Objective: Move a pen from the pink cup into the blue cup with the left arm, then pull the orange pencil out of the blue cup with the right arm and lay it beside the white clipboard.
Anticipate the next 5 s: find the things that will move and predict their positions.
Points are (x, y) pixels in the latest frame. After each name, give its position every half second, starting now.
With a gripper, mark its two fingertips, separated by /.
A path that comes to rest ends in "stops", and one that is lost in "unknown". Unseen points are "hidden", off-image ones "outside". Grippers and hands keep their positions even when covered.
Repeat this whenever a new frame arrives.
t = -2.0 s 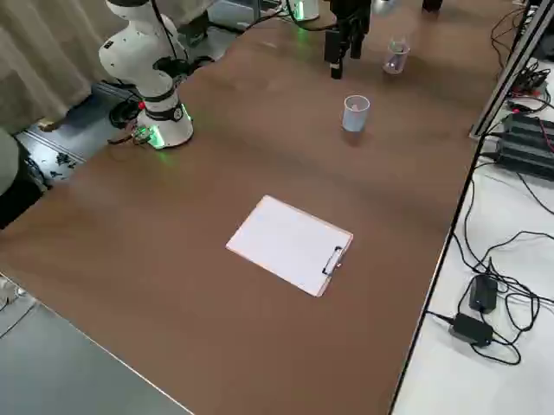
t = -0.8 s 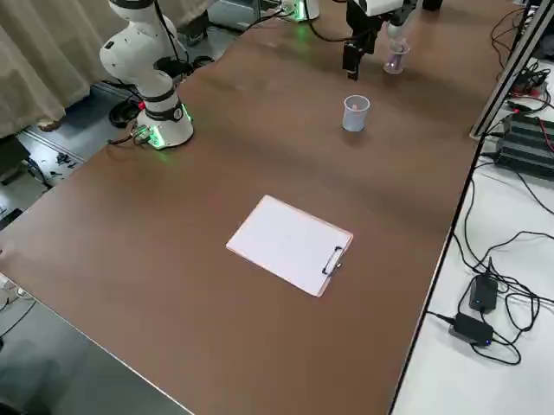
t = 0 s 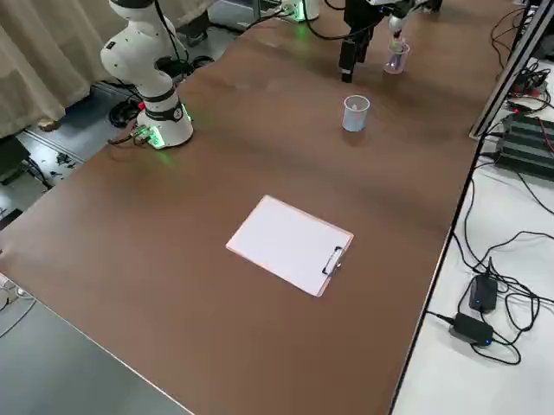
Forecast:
blue pen: (396, 57) (396, 57) (396, 57) (396, 57) (396, 57) (396, 56) (398, 48) (393, 47) (379, 59) (364, 71) (359, 83)
robot's left gripper: (397, 33)/(403, 17) (397, 45)/(402, 33) (398, 51)/(402, 40) (400, 49)/(403, 43) (401, 48)/(402, 44) (401, 48)/(402, 44) (407, 37)/(408, 34) (410, 17)/(410, 15) (393, 14)/(393, 12) (368, 46)/(368, 44) (365, 53)/(365, 52)

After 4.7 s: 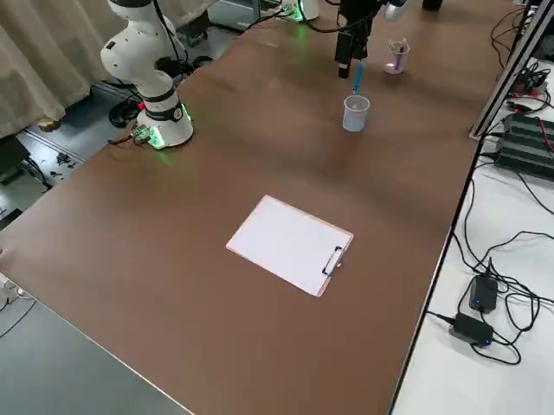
blue pen: (358, 76) (359, 87) (358, 97) (357, 105) (355, 113) stops
robot's left gripper: (364, 54)/(363, 53) (364, 60)/(363, 59) (365, 67)/(365, 64) (386, 47)/(384, 39) (409, 12)/(408, 4) outside outside outside outside outside outside
robot's right gripper: (344, 76)/(357, 59) (343, 76)/(357, 59) (343, 76)/(357, 59) (340, 76)/(353, 59) (347, 69)/(362, 45) (361, 100)/(378, 76) (353, 113)/(370, 92) (353, 115)/(368, 97) (354, 114)/(365, 101) (348, 118)/(359, 106) (349, 112)/(359, 101)

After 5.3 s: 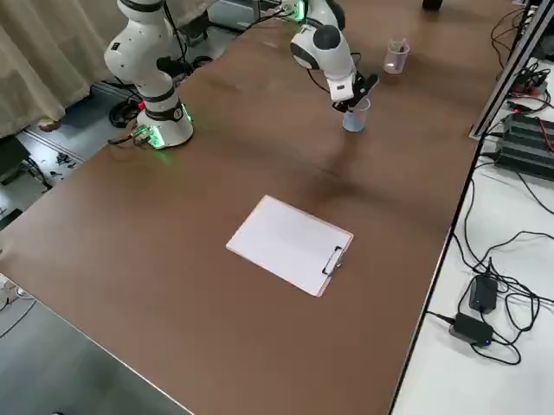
orange pencil: (353, 114) (353, 114) (353, 114) (353, 114) (353, 114) (354, 112) (354, 109) (353, 106) (352, 103) (345, 105) (318, 131)
robot's right gripper: (350, 111)/(358, 102) (350, 111)/(356, 103) (350, 110)/(357, 103) (351, 110)/(356, 104) (352, 109)/(355, 105) (352, 108)/(355, 105) (356, 101)/(359, 97) (360, 95)/(363, 91) (360, 91)/(363, 87) (345, 98)/(348, 94) (312, 128)/(315, 125)

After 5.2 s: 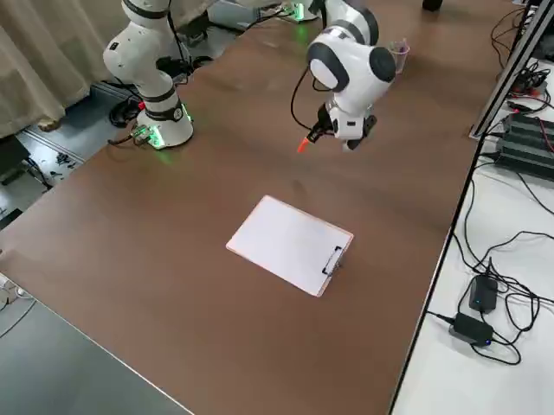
orange pencil: (307, 141) (318, 161) (320, 175) (317, 184) (313, 194) (310, 198) stops
robot's right gripper: (311, 138)/(313, 135) (320, 161)/(322, 157) (332, 172)/(334, 169) (339, 184)/(341, 181) (348, 195)/(349, 193) (353, 186)/(358, 179) (371, 157)/(385, 135) (360, 99)/(377, 77) (332, 59)/(351, 40) (313, 64)/(333, 47) (314, 65)/(334, 47)

